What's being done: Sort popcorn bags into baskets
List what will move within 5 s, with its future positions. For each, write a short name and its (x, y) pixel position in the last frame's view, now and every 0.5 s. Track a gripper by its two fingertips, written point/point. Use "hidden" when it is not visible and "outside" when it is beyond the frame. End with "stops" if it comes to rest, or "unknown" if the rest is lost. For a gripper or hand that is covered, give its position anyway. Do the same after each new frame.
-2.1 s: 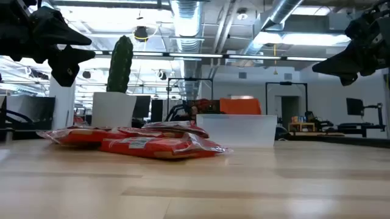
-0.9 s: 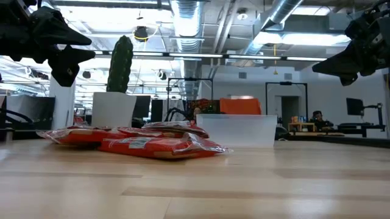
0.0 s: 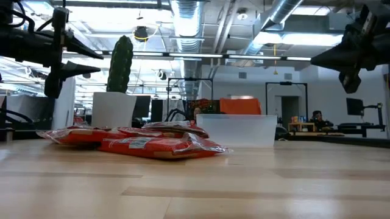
red popcorn bag: (175, 129) (175, 129) (175, 129) (201, 131) (246, 135) (258, 136) (269, 137) (250, 136) (247, 136) (245, 136) (243, 134)
red popcorn bag: (163, 147) (163, 147) (163, 147) (215, 156) (295, 170) (301, 171) (308, 172) stops
red popcorn bag: (101, 136) (101, 136) (101, 136) (118, 139) (147, 144) (152, 147) (157, 149) stops
red popcorn bag: (91, 132) (91, 132) (91, 132) (96, 134) (102, 136) (102, 137) (101, 137) (101, 137) (101, 137) (109, 137) (116, 137)
red popcorn bag: (167, 136) (167, 136) (167, 136) (199, 139) (249, 145) (255, 147) (262, 148) stops
robot's left gripper: (100, 66)/(102, 57) (101, 32)/(103, 20) (76, 88)/(82, 91) (90, 143)/(97, 141) (141, 88)/(146, 77) (157, 62)/(162, 49) (164, 88)/(175, 65) (213, 96)/(220, 66) (200, 116)/(214, 89) (184, 144)/(202, 122) (201, 135)/(213, 118)
robot's right gripper: (310, 61)/(310, 64) (307, 41)/(306, 44) (306, 50)/(306, 51) (308, 36)/(307, 39) (302, 47)/(301, 49) (325, 112)/(327, 117) (294, 123)/(309, 136) (280, 136)/(293, 149) (277, 137)/(290, 149) (275, 135)/(288, 148) (267, 130)/(280, 143)

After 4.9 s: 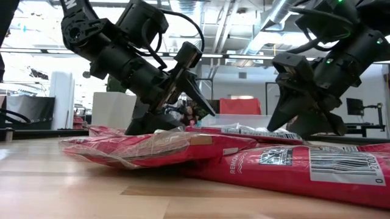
red popcorn bag: (244, 135) (243, 128) (244, 112) (241, 112) (234, 98) (233, 93) (229, 93) (233, 87) (242, 71) (243, 71) (238, 67)
robot's left gripper: (200, 136)/(214, 116) (205, 130)/(205, 129) (210, 111)/(210, 111) (209, 96)/(209, 96) (203, 74)/(203, 74) (205, 66)/(205, 66) (211, 58)/(211, 58) (215, 51)/(215, 51) (223, 36)/(223, 36) (223, 37)/(223, 37) (189, 42)/(194, 28)
robot's right gripper: (267, 130)/(280, 143) (261, 118)/(273, 133) (269, 75)/(273, 90) (285, 85)/(289, 97) (283, 99)/(292, 113) (261, 63)/(257, 78) (253, 71)/(246, 90) (247, 63)/(239, 82) (248, 61)/(240, 81) (245, 72)/(244, 73) (240, 71)/(240, 72)

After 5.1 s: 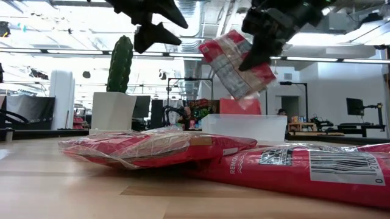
red popcorn bag: (237, 66) (234, 88) (231, 111) (231, 114) (243, 137) stops
red popcorn bag: hidden hidden hidden hidden hidden hidden hidden hidden hidden (114, 141) (104, 145)
robot's left gripper: (183, 42)/(188, 27) (168, 55)/(173, 42) (163, 64)/(169, 53) (163, 65)/(169, 54) (163, 65)/(169, 55) (158, 73)/(165, 65) (157, 109)/(164, 106) (158, 118)/(165, 106) (172, 108)/(182, 93) (202, 139)/(216, 120) (191, 153)/(209, 139)
robot's right gripper: (239, 68)/(238, 69) (237, 88)/(236, 88) (240, 114)/(238, 114) (240, 114)/(235, 114) (240, 111)/(236, 109) (235, 82)/(233, 88) (262, 28)/(261, 38) (288, 48)/(292, 61) (301, 95)/(307, 107) (301, 105)/(310, 114) (305, 118)/(316, 126)

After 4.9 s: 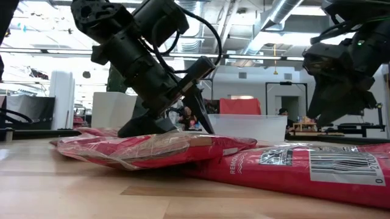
red popcorn bag: (106, 144) (97, 147) stops
red popcorn bag: (262, 148) (262, 148) (262, 148) (261, 148) (257, 147) (251, 127) (240, 86) (236, 85) (245, 111) (248, 131) (249, 135)
robot's left gripper: (189, 155)/(207, 141) (213, 153)/(230, 135) (212, 154)/(228, 138) (212, 153)/(228, 137) (214, 151)/(230, 135) (218, 98)/(229, 78) (195, 51)/(203, 32) (186, 55)/(195, 37) (181, 61)/(189, 44) (176, 68)/(185, 53) (160, 93)/(169, 89)
robot's right gripper: (308, 117)/(318, 126) (297, 127)/(306, 136) (289, 140)/(300, 152) (269, 137)/(277, 150) (264, 148)/(265, 151) (257, 121)/(257, 121) (250, 76)/(250, 76) (242, 74)/(242, 74) (249, 102)/(249, 102) (249, 110)/(245, 110) (236, 68)/(234, 70)

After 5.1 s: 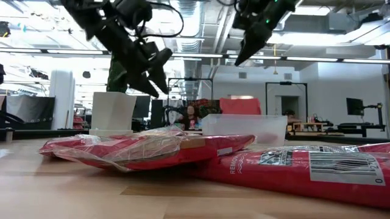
red popcorn bag: (154, 151) (154, 151) (154, 151) (150, 152) (144, 154) (143, 154) (143, 154) (143, 154) (143, 154) (137, 154) (137, 154)
red popcorn bag: (97, 147) (97, 147) (97, 147) (78, 149) (46, 153) (35, 155) stops
red popcorn bag: (152, 135) (152, 135) (163, 136) (195, 140) (237, 145) (246, 146) (246, 146) (246, 146) (246, 146) (254, 146) (256, 146)
robot's left gripper: (160, 95)/(168, 92) (163, 114)/(163, 114) (160, 136)/(161, 136) (152, 156)/(152, 156) (160, 152)/(160, 152) (171, 143)/(178, 136) (171, 142)/(177, 133) (183, 101)/(186, 93) (214, 108)/(214, 108) (229, 147)/(229, 147) (224, 163)/(224, 163)
robot's right gripper: (237, 62)/(236, 65) (241, 47)/(241, 50) (240, 43)/(240, 46) (245, 35)/(245, 40) (308, 77)/(311, 87) (302, 104)/(328, 125) (276, 111)/(287, 126) (268, 123)/(273, 139) (272, 125)/(274, 140) (281, 132)/(282, 146) (279, 139)/(280, 151)

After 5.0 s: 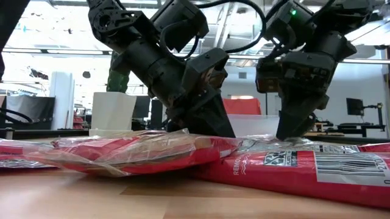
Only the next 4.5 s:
red popcorn bag: (313, 174) (297, 184) stops
red popcorn bag: (256, 146) (255, 147) (254, 148) (252, 147) (251, 137) (247, 100) (236, 73) (235, 97) (233, 113) (237, 126)
robot's left gripper: (224, 163)/(224, 163) (221, 166)/(221, 166) (217, 168)/(217, 168) (216, 168)/(216, 168) (219, 150)/(219, 150) (204, 64)/(204, 64) (188, 59)/(189, 59) (187, 60)/(187, 60) (185, 68)/(185, 68) (178, 78)/(179, 76)
robot's right gripper: (279, 139)/(280, 151) (262, 126)/(266, 145) (262, 132)/(269, 152) (259, 142)/(264, 156) (259, 141)/(259, 143) (254, 83)/(254, 83) (240, 64)/(240, 64) (240, 87)/(240, 87) (236, 108)/(235, 108) (239, 108)/(233, 105)

